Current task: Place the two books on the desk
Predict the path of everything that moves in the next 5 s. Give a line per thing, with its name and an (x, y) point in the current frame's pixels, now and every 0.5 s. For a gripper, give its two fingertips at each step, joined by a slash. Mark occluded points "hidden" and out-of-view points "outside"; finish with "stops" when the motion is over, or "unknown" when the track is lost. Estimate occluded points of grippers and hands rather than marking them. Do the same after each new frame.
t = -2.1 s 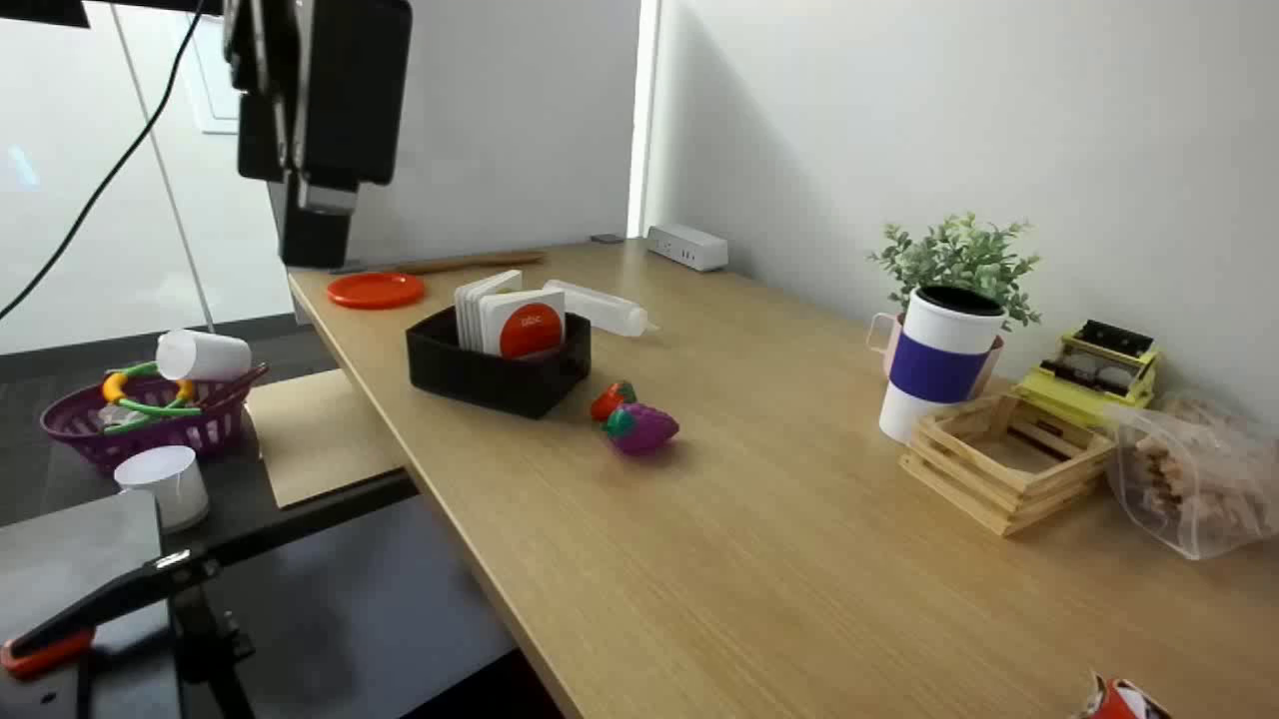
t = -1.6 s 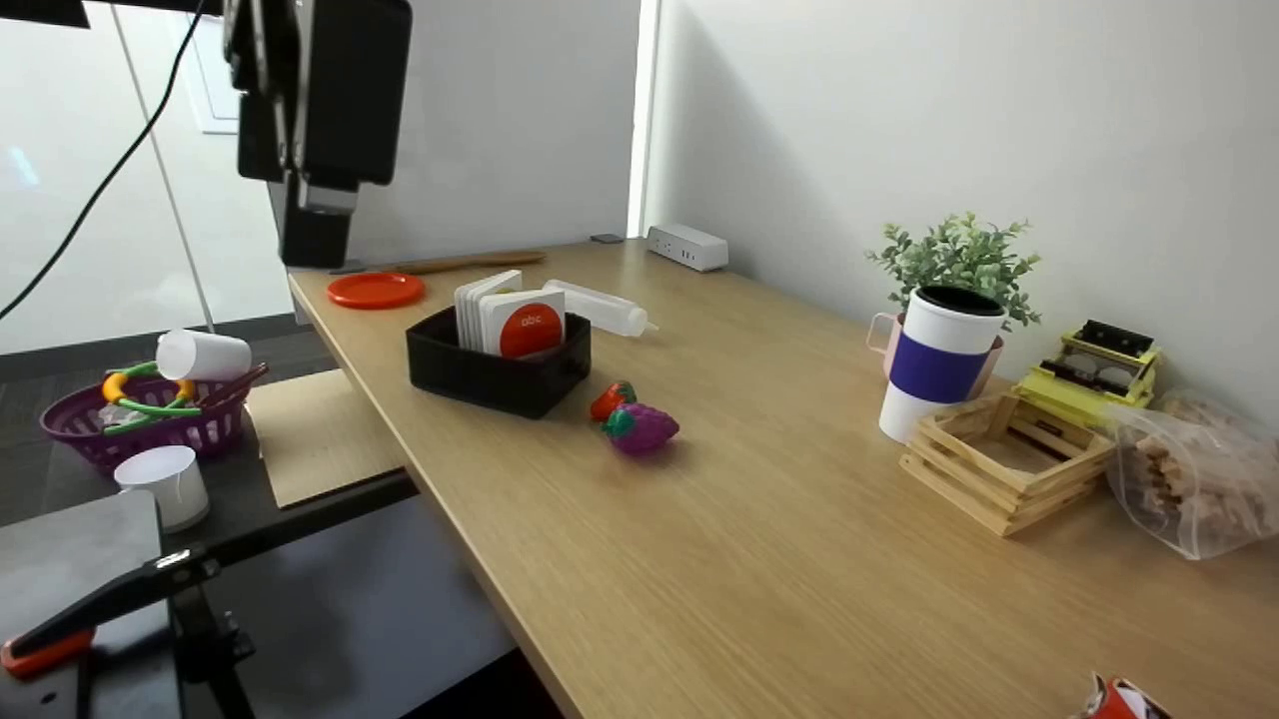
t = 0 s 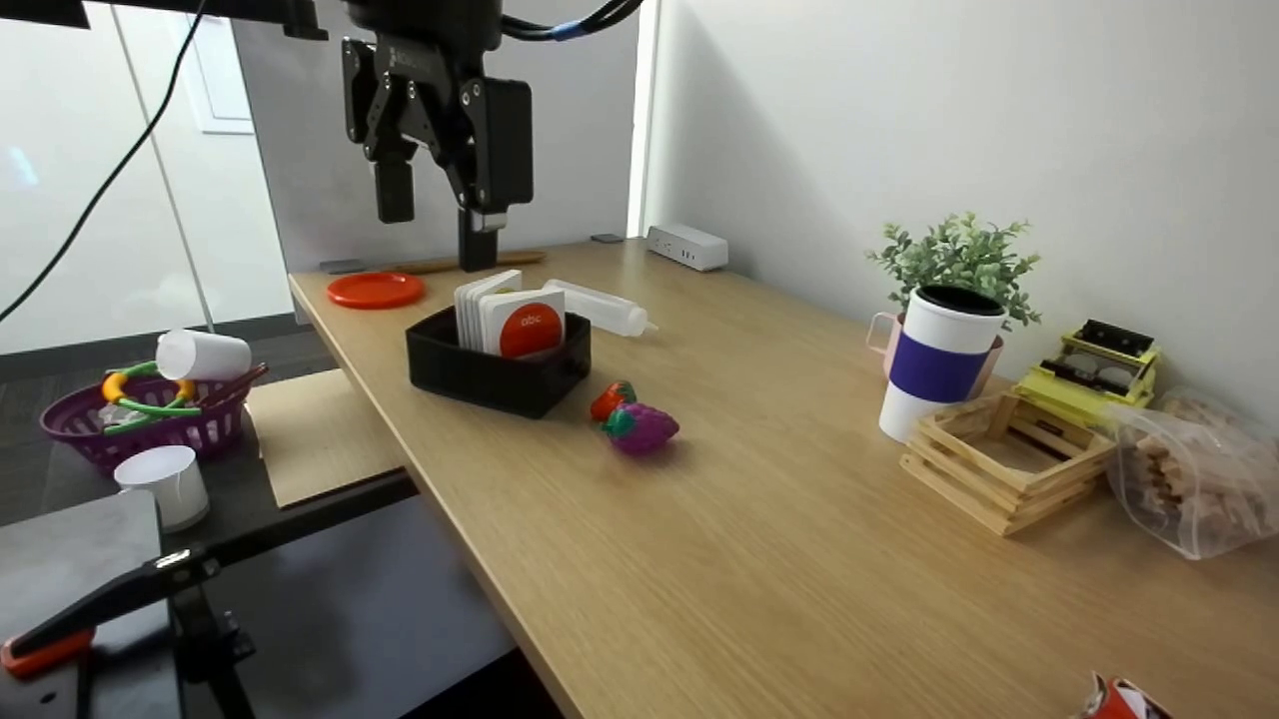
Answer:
gripper: (481, 264)/(402, 222) (506, 245)/(432, 202) (537, 225)/(469, 190) (556, 249)/(490, 221) (564, 250)/(500, 221) (581, 288)/(521, 255) (582, 290)/(522, 258) (587, 292)/(528, 259) (579, 290)/(523, 256) (581, 307)/(528, 274) (573, 318)/(523, 283)

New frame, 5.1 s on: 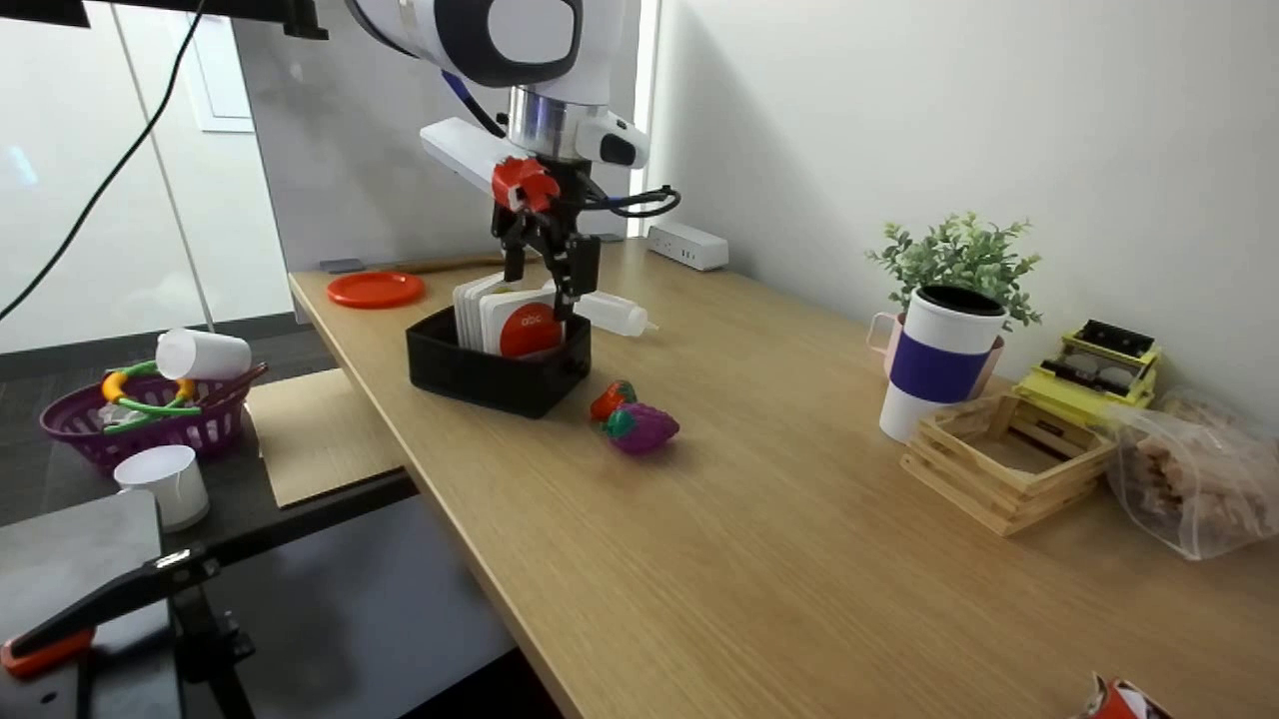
white book with orange label: (524, 337) (524, 337) (524, 337) (524, 337) (524, 337) (524, 337) (524, 337) (524, 338) (528, 341) (526, 332) (525, 303)
gripper: (563, 317)/(516, 281) (531, 298)/(492, 267) (518, 287)/(482, 258) (536, 279)/(498, 253) (555, 282)/(515, 255) (576, 316)/(533, 284) (577, 331)/(532, 298) (568, 328)/(539, 307) (557, 321)/(550, 316) (556, 315)/(549, 311) (552, 280)/(545, 276)

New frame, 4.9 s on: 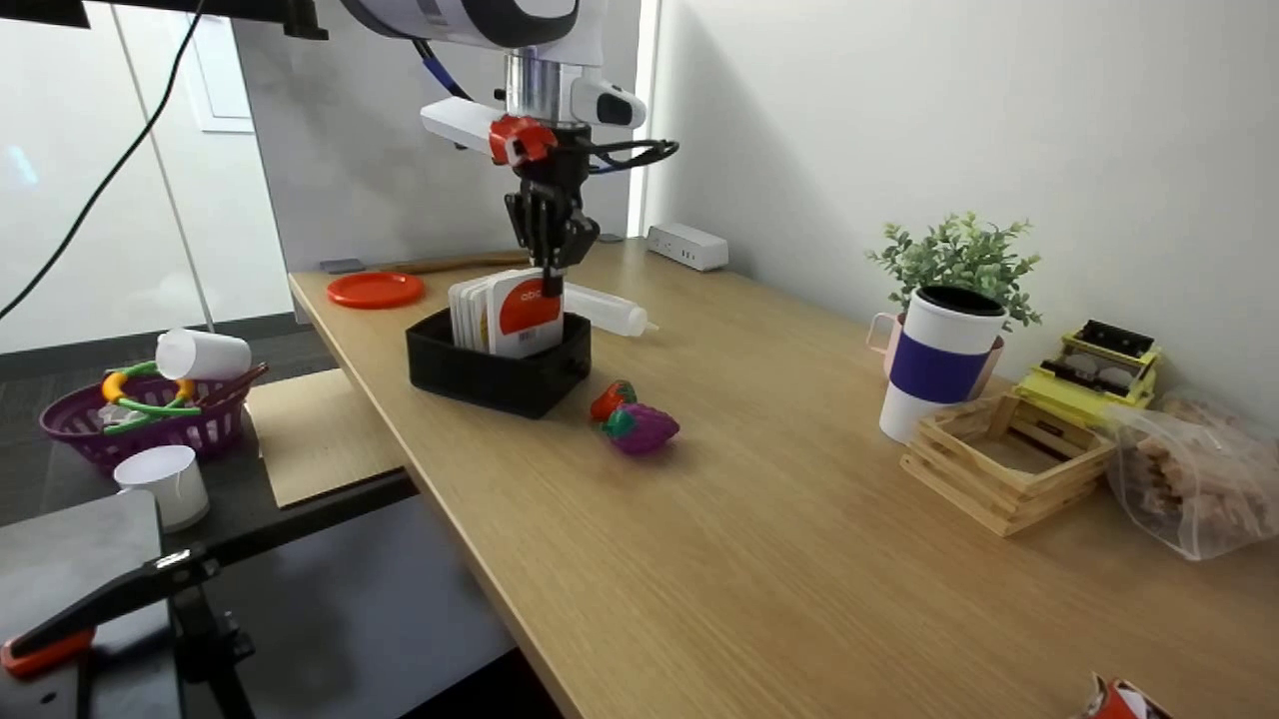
white book with orange label: (524, 316) (527, 269) (550, 248) (576, 235) (590, 235) (618, 262) (664, 299) (653, 300) (639, 316) (625, 363) (616, 394)
gripper: (553, 293)/(546, 289) (556, 242)/(549, 240) (590, 209)/(582, 207) (631, 200)/(623, 199) (621, 199)/(613, 198) (655, 228)/(645, 227) (705, 267)/(696, 265) (689, 278)/(683, 269) (679, 305)/(675, 294) (656, 367)/(649, 357) (663, 370)/(653, 363)

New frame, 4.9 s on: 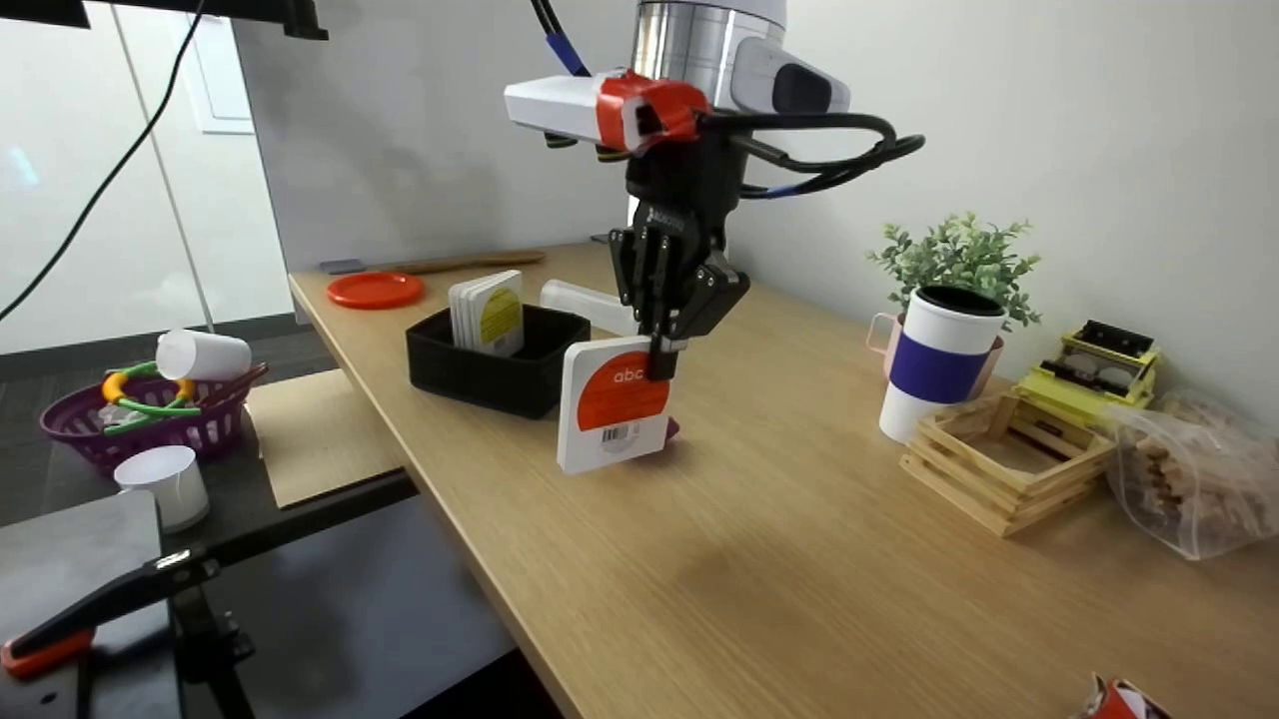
white book with orange label: (616, 403) (616, 381) (618, 409) (614, 434) (614, 436) (614, 439) (614, 445) (614, 451) stops
gripper: (660, 378)/(650, 371) (661, 354)/(653, 346) (659, 394)/(652, 386) (655, 419)/(648, 410) (655, 422)/(647, 413) (655, 422)/(647, 413) (660, 427)/(642, 406) (678, 432)/(634, 382) (705, 347)/(649, 305) (678, 212)/(614, 195) (641, 215)/(579, 211)

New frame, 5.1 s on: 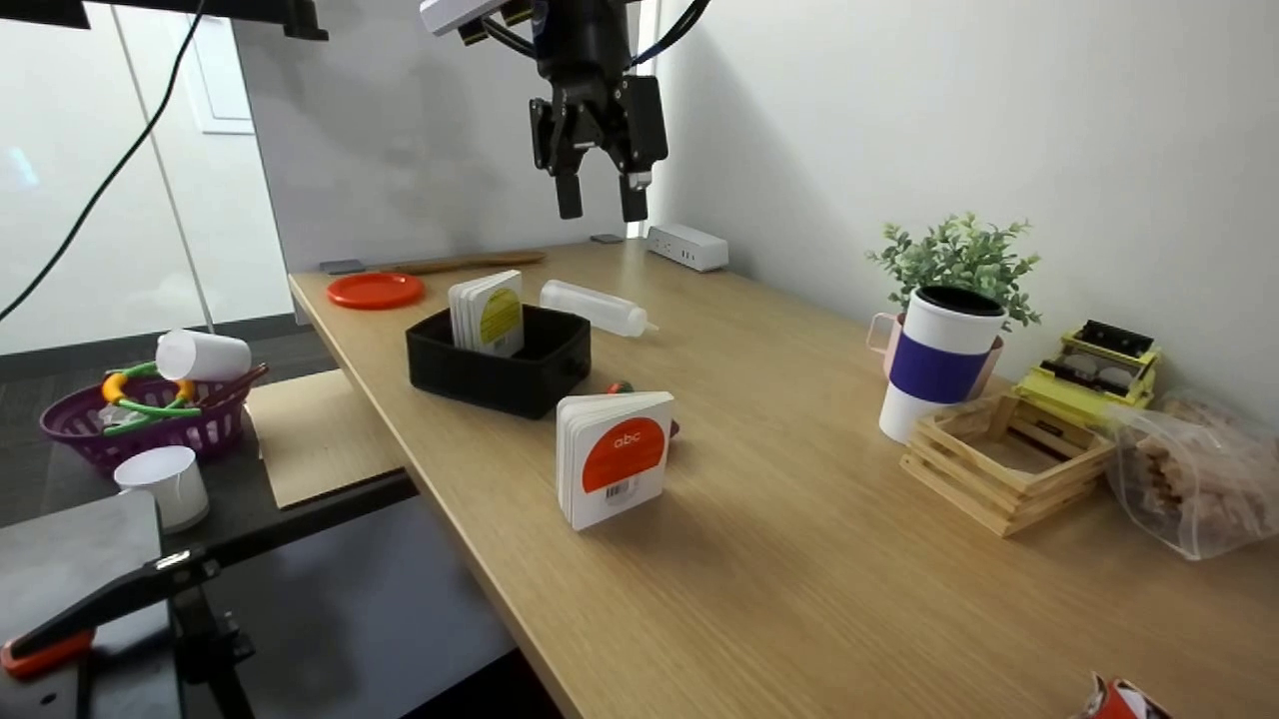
white book with yellow label: (488, 322) (488, 322) (488, 322) (488, 322) (488, 322) (488, 322) (488, 322) (488, 322) (491, 315) (494, 285) (501, 254)
gripper: (637, 218)/(576, 216) (614, 224)/(555, 226) (607, 231)/(550, 231) (599, 240)/(542, 233) (553, 270)/(494, 249) (534, 282)/(474, 257) (524, 310)/(464, 283) (500, 337)/(466, 320) (489, 329)/(479, 325) (492, 297)/(483, 294) (496, 256)/(489, 253)

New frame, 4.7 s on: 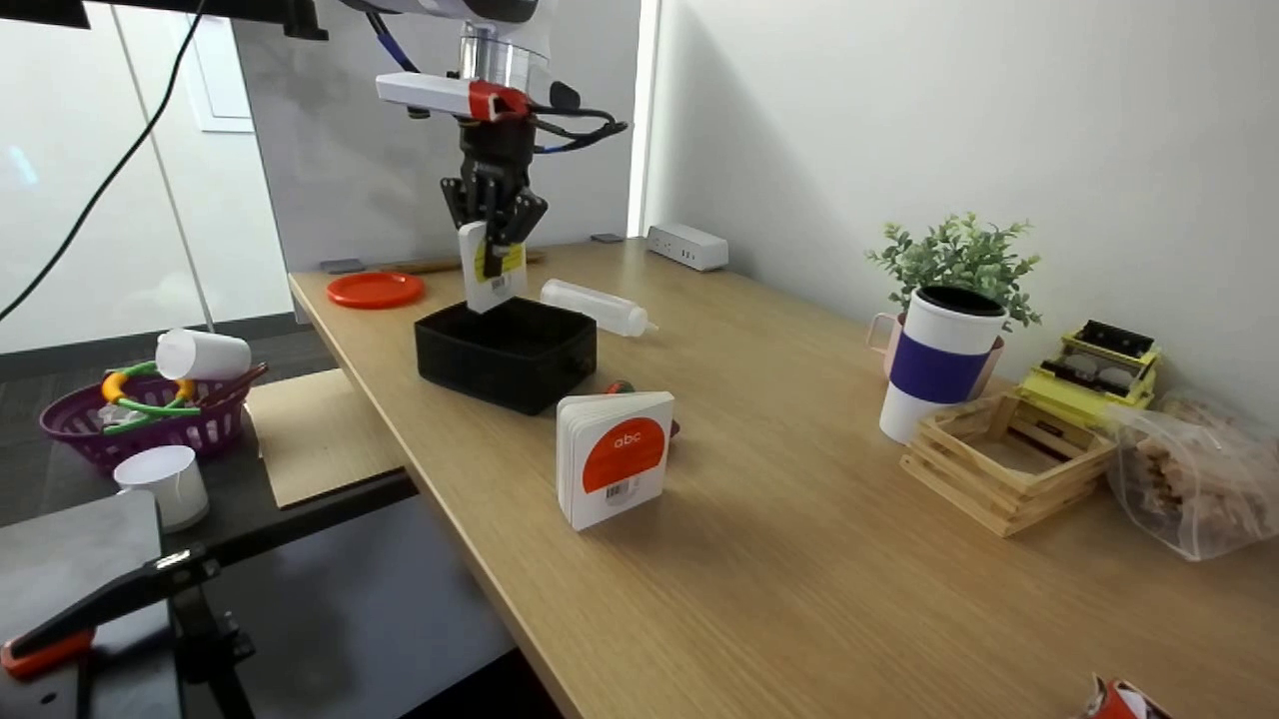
white book with yellow label: (494, 264) (507, 245) (515, 260) (524, 278) (518, 284) (513, 296) (503, 328) (489, 352) (512, 366) (533, 379) (545, 388)
gripper: (493, 274)/(484, 271) (503, 252)/(496, 250) (528, 279)/(521, 275) (520, 293)/(516, 289) (509, 304)/(506, 298) (505, 308)/(502, 302) (497, 350)/(494, 345) (464, 371)/(456, 367) (487, 382)/(477, 377) (528, 394)/(520, 389) (535, 405)/(529, 398)

